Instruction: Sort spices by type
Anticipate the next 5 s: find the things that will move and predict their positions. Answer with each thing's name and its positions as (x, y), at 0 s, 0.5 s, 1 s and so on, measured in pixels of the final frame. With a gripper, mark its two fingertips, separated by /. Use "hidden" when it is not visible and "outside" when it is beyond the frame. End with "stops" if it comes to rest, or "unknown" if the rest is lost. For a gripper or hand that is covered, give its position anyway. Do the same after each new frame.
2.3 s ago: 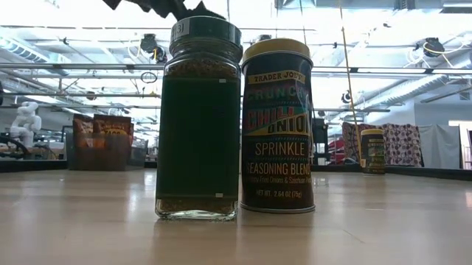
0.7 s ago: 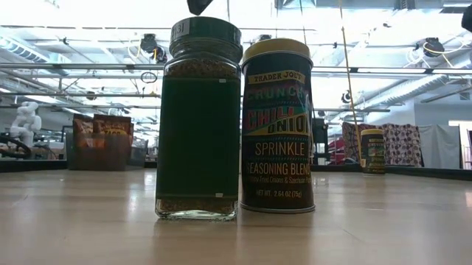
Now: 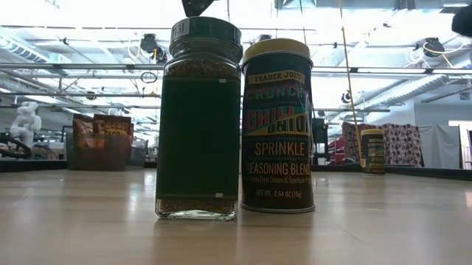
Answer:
robot's left gripper: outside outside outside (188, 33)/(183, 12) (194, 43)/(196, 20) (193, 46)/(198, 24) (192, 47)/(199, 26) (221, 62)/(229, 44) (235, 91)/(241, 82) (243, 112)/(251, 107) (238, 126)/(245, 123)
robot's right gripper: outside outside (255, 9)/(254, 18) (229, 83)/(231, 88) (225, 108)/(227, 112) (231, 113)/(232, 116) (234, 102)/(233, 108) (285, 42)/(281, 54) (322, 8)/(319, 22) (329, 9)/(326, 22) (321, 34)/(319, 45)

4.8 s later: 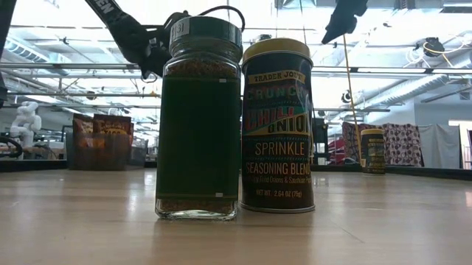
robot's left gripper: (241, 115)/(249, 111) (237, 130)/(245, 128) (237, 131)/(246, 127) (238, 131)/(244, 128) (237, 92)/(244, 86) (214, 95)/(224, 91) (215, 108)/(227, 104) (211, 121)/(224, 116) stops
robot's right gripper: (327, 30)/(324, 42) (319, 44)/(317, 54) (322, 52)/(322, 63) (319, 50)/(319, 61) (320, 51)/(320, 61) (313, 43)/(314, 55) (311, 40)/(313, 53) (308, 37)/(310, 51) stops

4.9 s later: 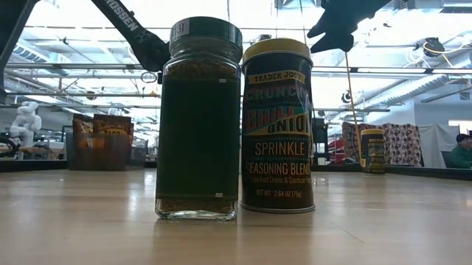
robot's left gripper: (210, 123)/(227, 118) (216, 121)/(232, 114) (237, 68)/(242, 49) (226, 15)/outside outside (211, 20)/outside (219, 31)/outside (227, 50)/outside (224, 73)/(211, 32) (224, 72)/(213, 35) (223, 67)/(214, 38)
robot's right gripper: (308, 37)/(310, 50) (308, 38)/(311, 52) (305, 27)/(305, 41) (302, 23)/(300, 34) (307, 29)/(303, 39) (321, 30)/(315, 46) (323, 23)/(316, 41) stops

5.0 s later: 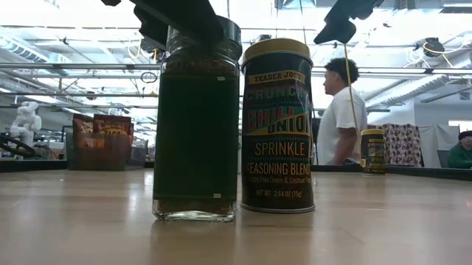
glass spice jar with green label and lid: (198, 118) (204, 41) (231, 60) (220, 92) (219, 122) (223, 139) (224, 146) stops
robot's left gripper: (223, 67)/(214, 38) (218, 19)/outside (229, 40)/(238, 32) (220, 76)/(226, 75) (224, 105)/(226, 105) (226, 121)/(227, 121) (224, 124)/(225, 125) (226, 129)/(226, 129) (225, 129)/(226, 129) (223, 99)/(225, 98) (216, 81)/(216, 71)
robot's right gripper: (324, 23)/(316, 41) (324, 24)/(315, 40) (314, 28)/(305, 37) (305, 31)/(301, 41) (291, 37)/(293, 50) (290, 36)/(293, 50) (291, 37)/(293, 49) (291, 37)/(293, 49) (292, 38)/(295, 52) stops

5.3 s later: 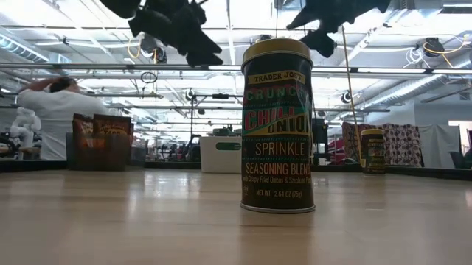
robot's left gripper: (222, 61)/(220, 50) (208, 44)/(195, 25) (213, 10)/outside (252, 18)/outside (268, 28)/(285, 2) (252, 87)/(265, 75) (273, 94)/(288, 84) (278, 97)/(293, 92) (280, 95)/(295, 91) (278, 105)/(290, 101) (279, 123)/(292, 121)
robot's right gripper: (287, 28)/(290, 47) (268, 8)/(271, 33) outside/(275, 16) outside outside outside outside outside outside/(317, 1) outside/(316, 3) outside/(316, 4)

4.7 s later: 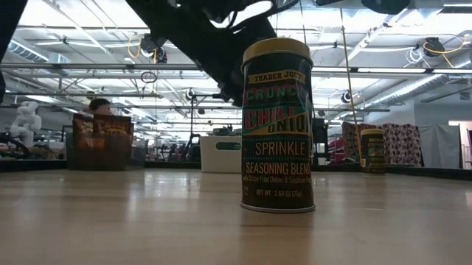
dark-labeled jar of brown spice: hidden hidden hidden (241, 100) (183, 55) (59, 9) hidden hidden hidden hidden hidden
robot's left gripper: (278, 113)/(291, 110) (279, 124)/(291, 122) (276, 127)/(287, 125) (269, 103)/(277, 98) (205, 28)/(202, 12) (100, 4)/outside outside outside outside outside outside
robot's right gripper: outside/(316, 4) outside/(317, 5) outside/(319, 8) outside/(319, 8) outside/(318, 7) outside/(322, 3) outside outside stops

